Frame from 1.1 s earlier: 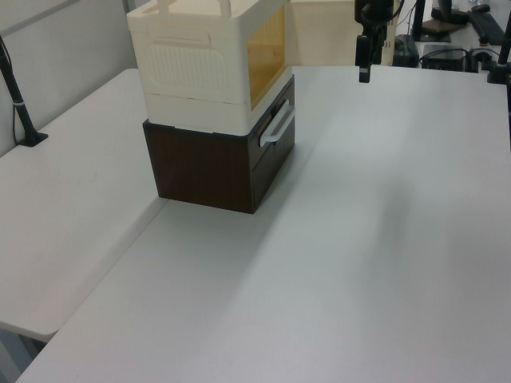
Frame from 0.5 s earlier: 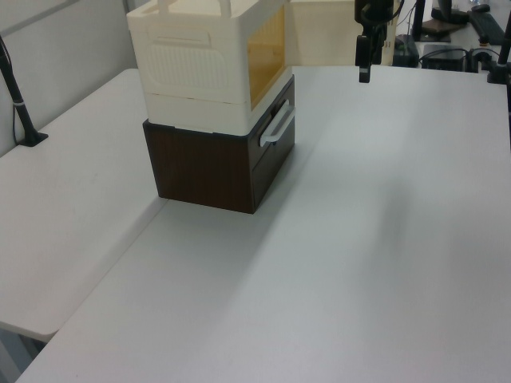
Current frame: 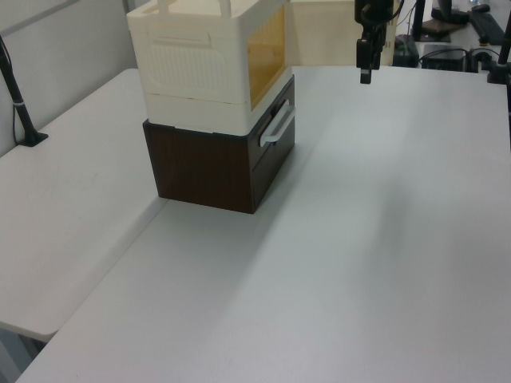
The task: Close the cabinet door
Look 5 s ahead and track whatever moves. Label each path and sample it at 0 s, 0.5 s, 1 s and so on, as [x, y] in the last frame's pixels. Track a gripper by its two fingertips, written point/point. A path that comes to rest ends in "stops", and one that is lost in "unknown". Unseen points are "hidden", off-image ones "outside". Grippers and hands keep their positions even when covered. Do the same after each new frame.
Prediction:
cream cabinet door with orange handle: [343, 33] [343, 33] [343, 33] [343, 33] [343, 33] [344, 34] [315, 44] [277, 56] [270, 56] stops
gripper: [375, 67]/[367, 81] [371, 77]/[371, 77] [366, 53]/[366, 53] outside outside outside [353, 18]/[353, 18] [350, 27]/[350, 27] [339, 43]/[339, 43] [290, 45]/[290, 45] [272, 36]/[271, 36]

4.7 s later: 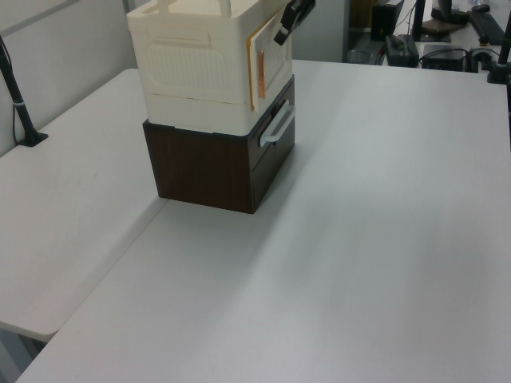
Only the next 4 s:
gripper: [279, 41]/[279, 41] [269, 35]/[269, 35] [266, 34]/[266, 34] [268, 59]/[268, 59] [284, 74]/[284, 74] [340, 73]/[340, 73] [376, 70]/[374, 75] [384, 57]/[376, 75] [384, 56]/[376, 74]

